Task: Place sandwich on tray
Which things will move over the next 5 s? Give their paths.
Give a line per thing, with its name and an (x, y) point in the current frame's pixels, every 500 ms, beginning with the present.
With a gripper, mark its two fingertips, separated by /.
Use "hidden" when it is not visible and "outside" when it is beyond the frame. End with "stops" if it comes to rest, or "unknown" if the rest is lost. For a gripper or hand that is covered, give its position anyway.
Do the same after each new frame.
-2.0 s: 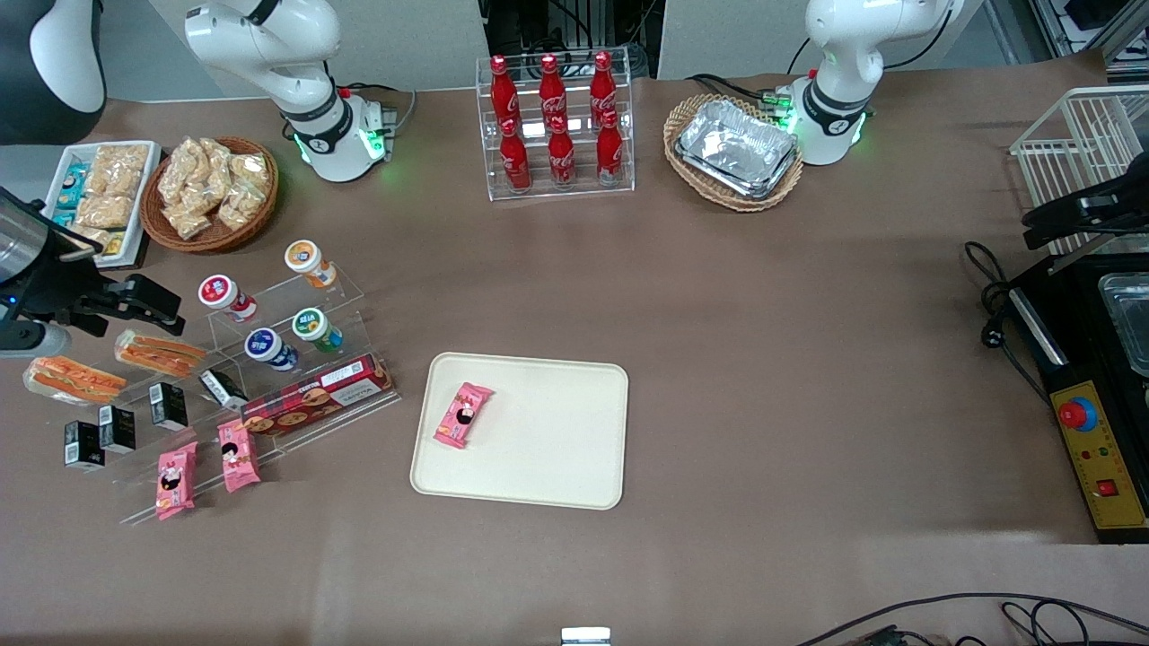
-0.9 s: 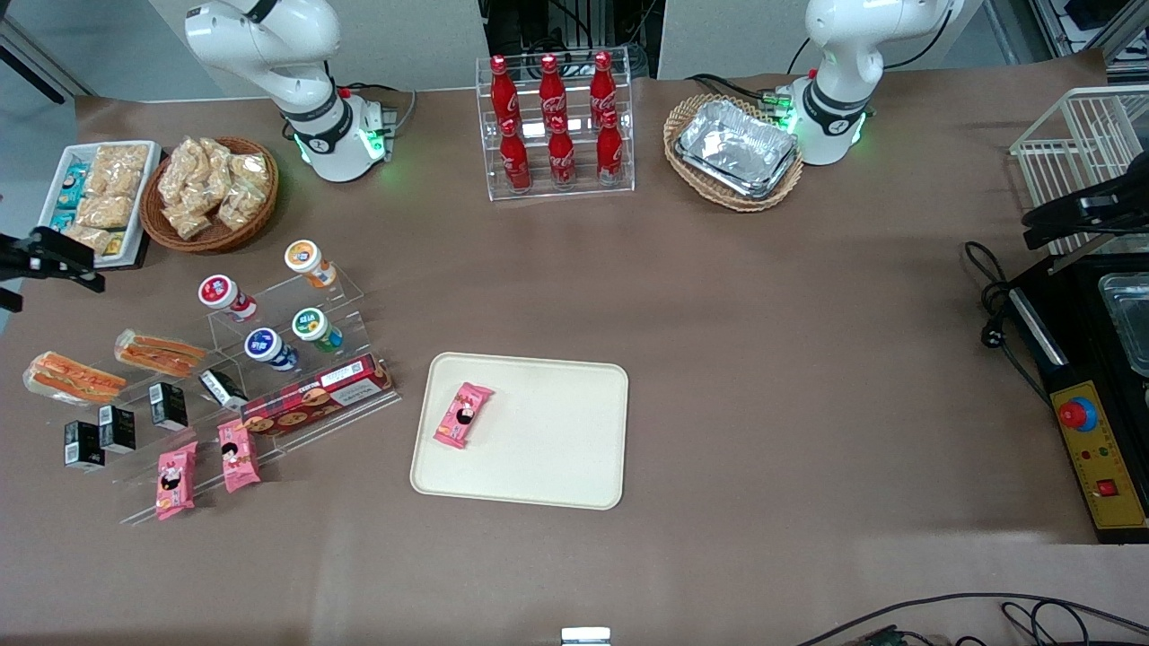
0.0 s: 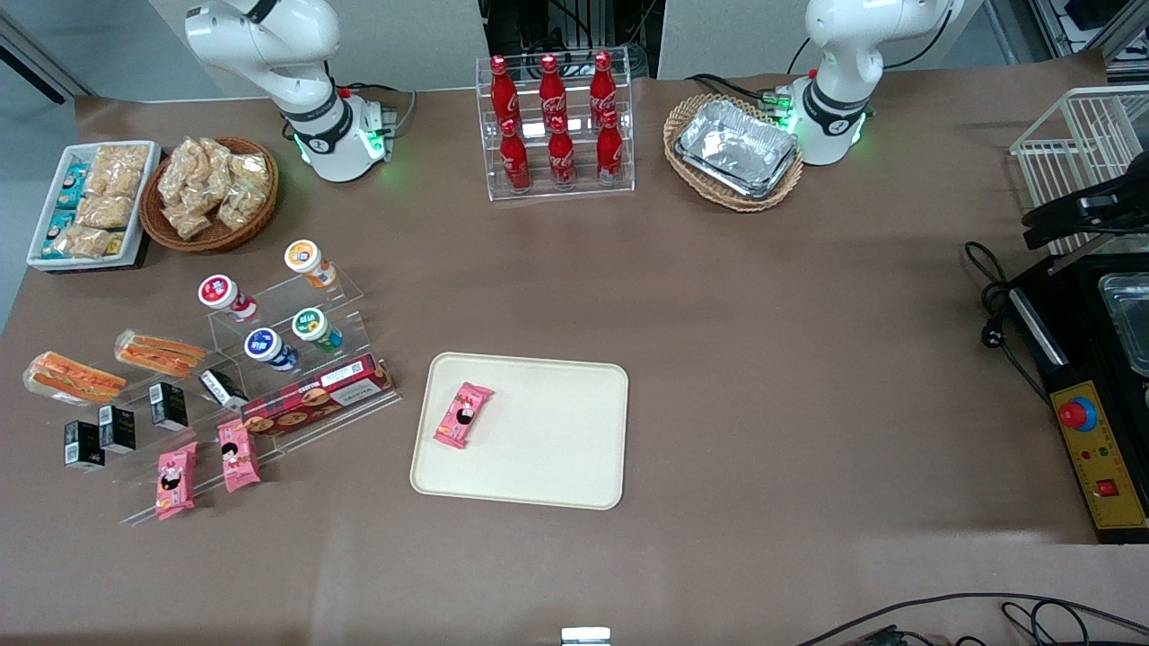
wrapped sandwich: (74, 379) (74, 379) (74, 379) (74, 379) (74, 379) (74, 379) (72, 380) (70, 383) (66, 386) (29, 386) (32, 392)
black robot gripper: outside outside outside (20, 321)/(0, 377) (47, 332)/(14, 388) (51, 341)/(16, 395) (53, 349)/(21, 399) (54, 357)/(30, 401) (54, 364)/(36, 402) (16, 363)/(3, 400) (19, 366)/(2, 407)

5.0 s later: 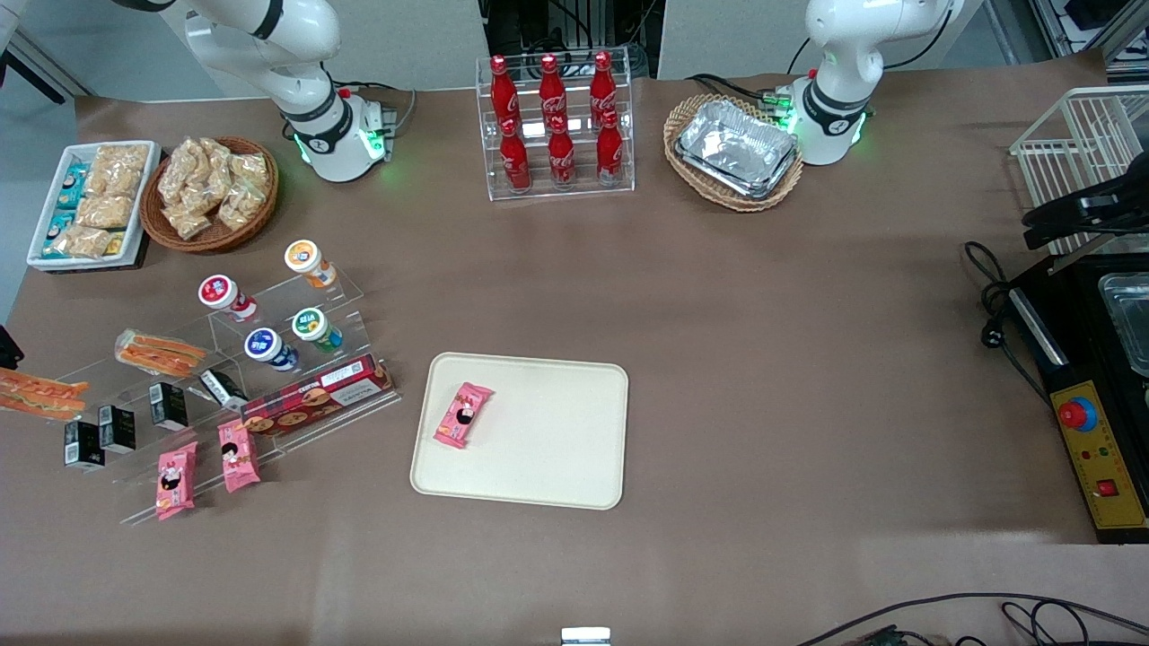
wrapped sandwich: (32, 393) (90, 406) (214, 418) (358, 441) (477, 445) (526, 436) (519, 448) (514, 458) stops
black robot gripper: (20, 366)/(2, 407) (78, 380)/(60, 420) (198, 392)/(180, 433) (368, 420)/(344, 458) (495, 427)/(475, 461) (547, 420)/(531, 451) (540, 432)/(523, 461) (530, 437)/(514, 466) (514, 410)/(498, 443) (497, 383)/(481, 420) (437, 348)/(424, 384)

